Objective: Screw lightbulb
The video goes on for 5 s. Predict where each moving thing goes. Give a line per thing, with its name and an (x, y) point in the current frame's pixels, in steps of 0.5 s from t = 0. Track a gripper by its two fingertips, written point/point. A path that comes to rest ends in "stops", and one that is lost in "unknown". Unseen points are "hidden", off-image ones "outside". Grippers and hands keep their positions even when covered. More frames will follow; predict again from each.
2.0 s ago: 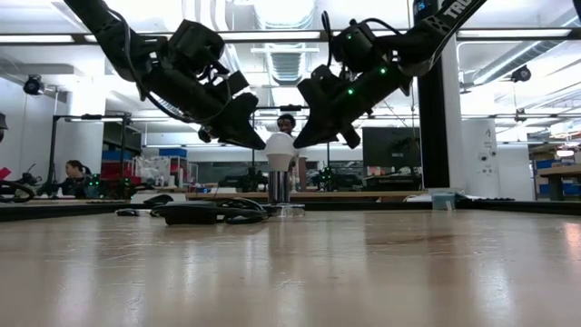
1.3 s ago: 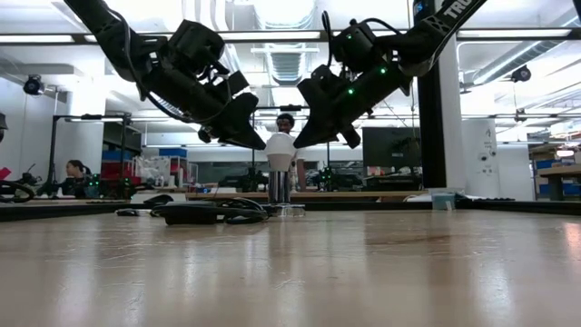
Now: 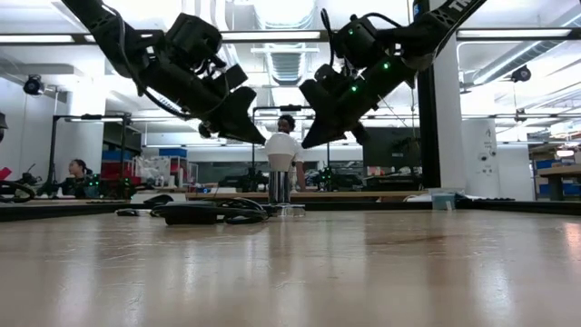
robot's left gripper: (262, 143)/(263, 142) (262, 144)/(264, 144) (259, 148)/(261, 147) (257, 150)/(259, 150) (260, 150)/(262, 150) (256, 156)/(258, 156) (261, 148)/(262, 148) (256, 150)/(257, 150) (254, 135)/(256, 135) (258, 142)/(260, 142) (257, 143)/(258, 144)
robot's right gripper: (303, 146)/(303, 146) (296, 144)/(296, 144) (291, 142)/(291, 142) (301, 150)/(301, 150) (290, 142)/(290, 142) (299, 145)/(299, 145) (290, 141)/(290, 141) (297, 144)/(297, 144) (299, 134)/(299, 134) (297, 141)/(297, 141) (285, 140)/(285, 140)

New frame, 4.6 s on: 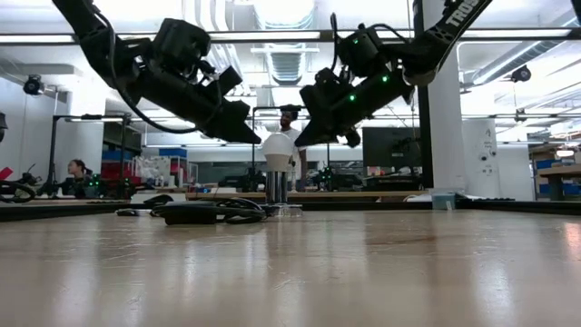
robot's left gripper: (258, 142)/(259, 142) (256, 144)/(257, 144) (254, 149)/(256, 149) (267, 128)/(268, 127) (254, 131)/(256, 131) (250, 146)/(252, 146) (252, 144)/(254, 144) (251, 155)/(253, 155) (254, 150)/(256, 150) (253, 150)/(254, 150) (246, 164)/(248, 164)
robot's right gripper: (295, 144)/(295, 144) (282, 138)/(282, 138) (289, 144)/(289, 144) (290, 137)/(290, 137) (292, 139)/(292, 139) (292, 141)/(292, 141) (287, 154)/(287, 154) (289, 158)/(289, 158) (282, 145)/(282, 145) (277, 144)/(277, 144) (297, 158)/(297, 158)

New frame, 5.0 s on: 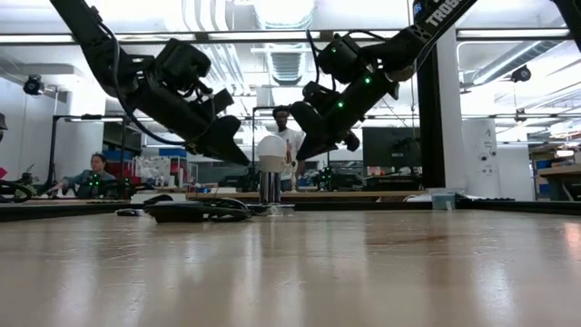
white light bulb: (271, 153) (271, 153) (271, 153) (271, 153) (278, 153) (283, 153) stops
chrome lamp socket base: (270, 194) (269, 194) (269, 194) (269, 194) (276, 194) (281, 194) stops
robot's left gripper: (246, 164)/(248, 164) (255, 149)/(257, 149) (249, 160)/(251, 160) (252, 180)/(254, 181) (266, 200)/(273, 202) (272, 200)/(281, 202) (273, 208)/(281, 208) (270, 202)/(279, 198) (262, 199)/(270, 195) (239, 170)/(246, 167) (228, 149)/(233, 145)
robot's right gripper: (297, 158)/(297, 158) (284, 148)/(284, 148) (288, 155)/(288, 155) (294, 164)/(294, 164) (297, 169)/(297, 169) (298, 171)/(298, 171) (300, 174)/(300, 174) (300, 171)/(300, 171) (308, 169)/(308, 169) (310, 151)/(310, 151) (304, 131)/(304, 131)

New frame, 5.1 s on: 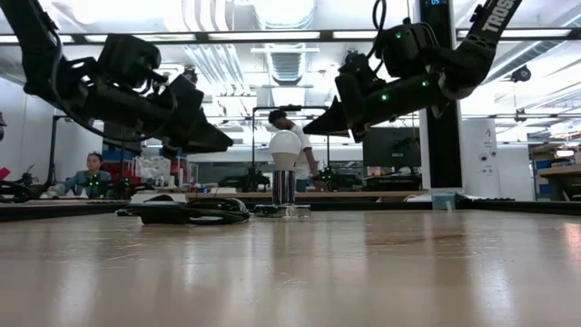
black power cord with switch: (188, 212) (188, 212) (188, 212) (188, 212) (188, 212) (188, 212) (189, 212) (189, 212) (187, 211) (180, 210) (176, 210)
robot's left gripper: (228, 150)/(232, 145) (229, 150)/(233, 146) (229, 151)/(233, 148) (228, 152)/(232, 149) (240, 134)/(240, 134) (262, 143)/(262, 143) (272, 146)/(272, 146) (269, 151)/(269, 151) (271, 148)/(271, 148) (265, 156)/(265, 156) (262, 154)/(262, 154)
robot's right gripper: (304, 130)/(304, 130) (305, 132)/(305, 132) (305, 132)/(305, 132) (305, 132)/(305, 132) (309, 140)/(309, 140) (307, 144)/(307, 144) (305, 145)/(305, 145) (312, 153)/(312, 153) (300, 147)/(300, 147) (293, 148)/(293, 148) (298, 155)/(298, 155)

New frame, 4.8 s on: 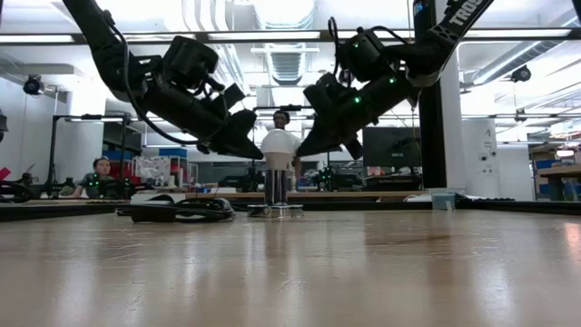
robot's left gripper: (262, 158)/(262, 158) (264, 149)/(264, 149) (258, 162)/(258, 162) (255, 165)/(255, 165) (251, 136)/(251, 136) (249, 139)/(249, 139) (253, 138)/(253, 138) (265, 141)/(265, 141) (262, 144)/(262, 144) (249, 158)/(249, 158) (251, 168)/(252, 168)
robot's right gripper: (296, 153)/(296, 153) (295, 150)/(295, 150) (299, 157)/(299, 157) (315, 171)/(315, 171) (308, 164)/(308, 164) (294, 150)/(294, 150) (298, 152)/(298, 152) (292, 145)/(292, 145) (288, 143)/(288, 143) (300, 138)/(300, 138) (299, 140)/(299, 140)

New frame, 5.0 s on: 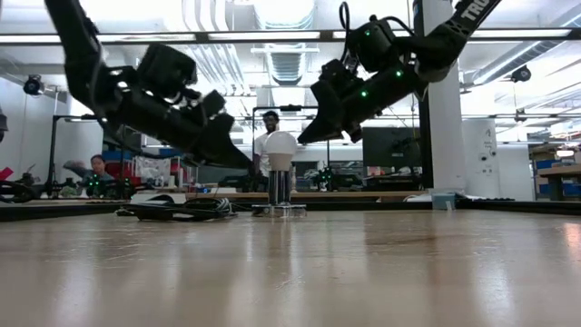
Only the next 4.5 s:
robot's left gripper: (251, 168)/(252, 168) (269, 195)/(280, 197) (273, 204)/(280, 205) (275, 206)/(277, 206) (265, 197)/(274, 197) (251, 167)/(260, 166) (258, 144)/(261, 145) (259, 141)/(260, 142) (269, 147)/(269, 147) (270, 160)/(270, 160)

